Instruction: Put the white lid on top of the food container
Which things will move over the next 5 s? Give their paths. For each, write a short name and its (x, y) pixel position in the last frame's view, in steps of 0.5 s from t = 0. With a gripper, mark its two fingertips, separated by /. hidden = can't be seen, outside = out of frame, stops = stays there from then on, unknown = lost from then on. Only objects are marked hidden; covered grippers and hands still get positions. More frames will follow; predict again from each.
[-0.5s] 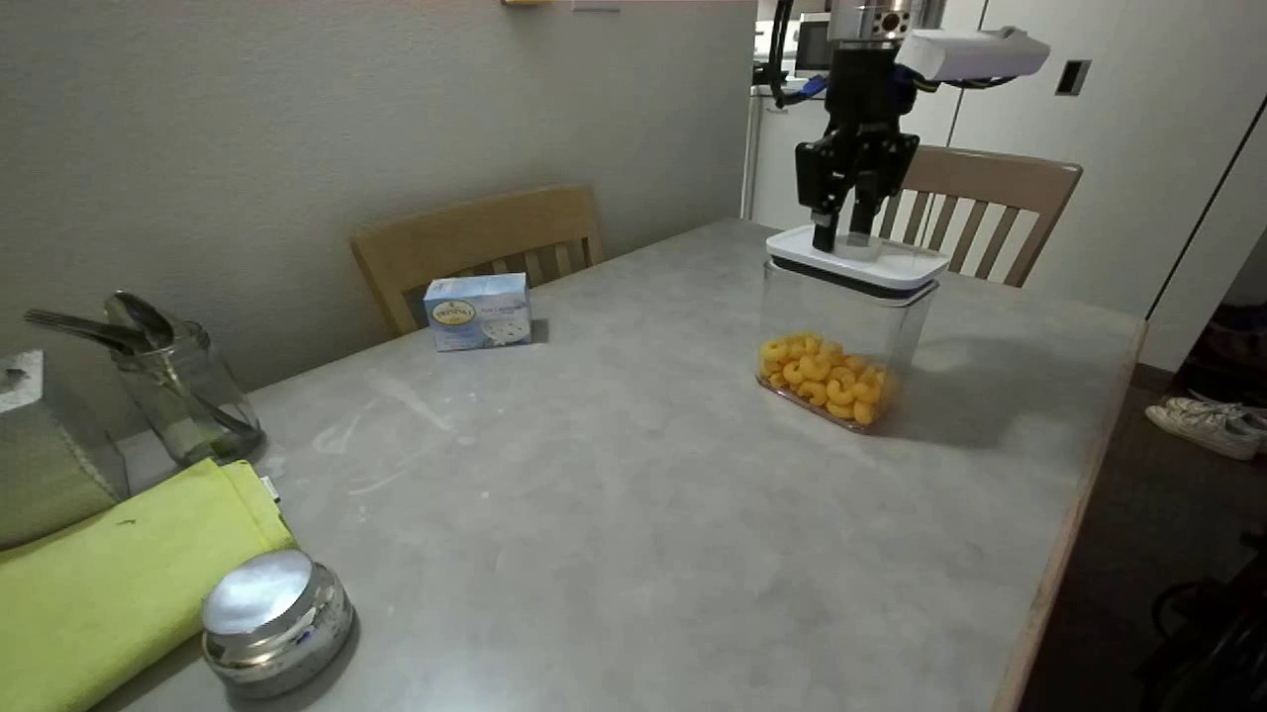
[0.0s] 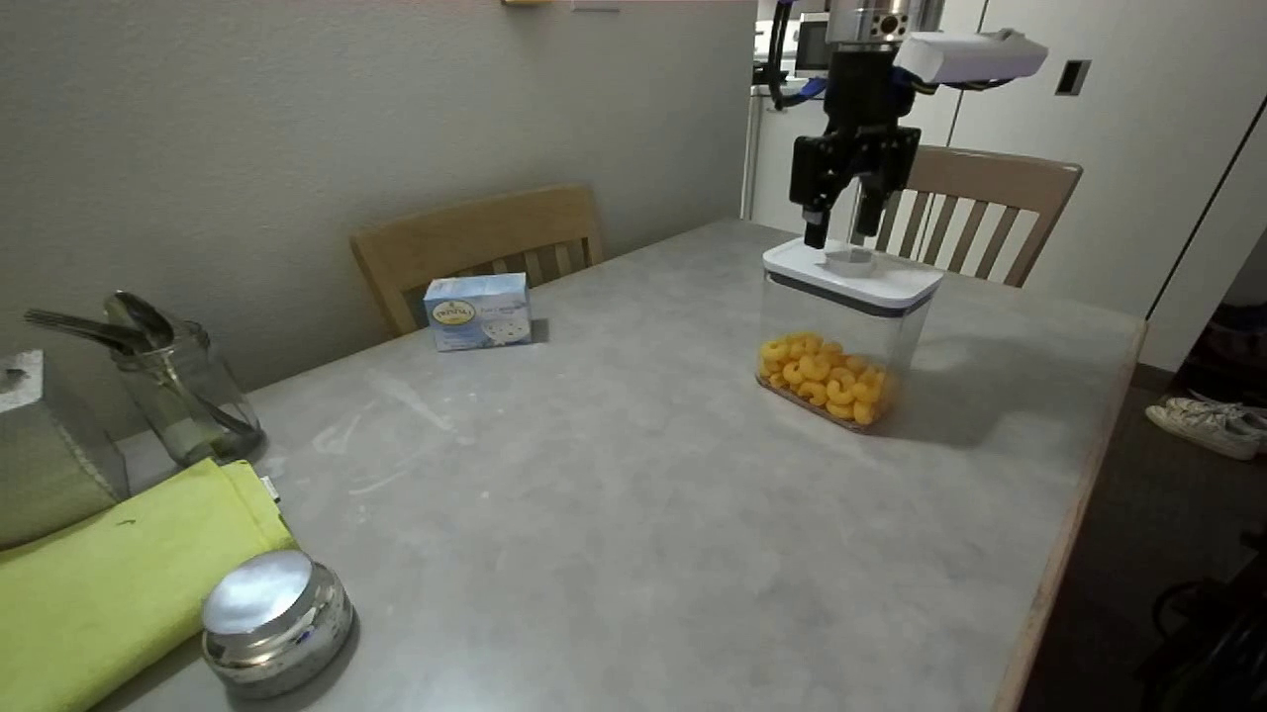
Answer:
gripper: (862, 234)/(816, 246) (860, 223)/(809, 235) (838, 231)/(816, 237) (826, 241)/(825, 241) (832, 241)/(831, 242) (854, 244)/(853, 244) (864, 253)/(864, 253) (855, 251)/(854, 251) (853, 259)/(852, 259) (852, 261)/(852, 261) (880, 222)/(880, 223)

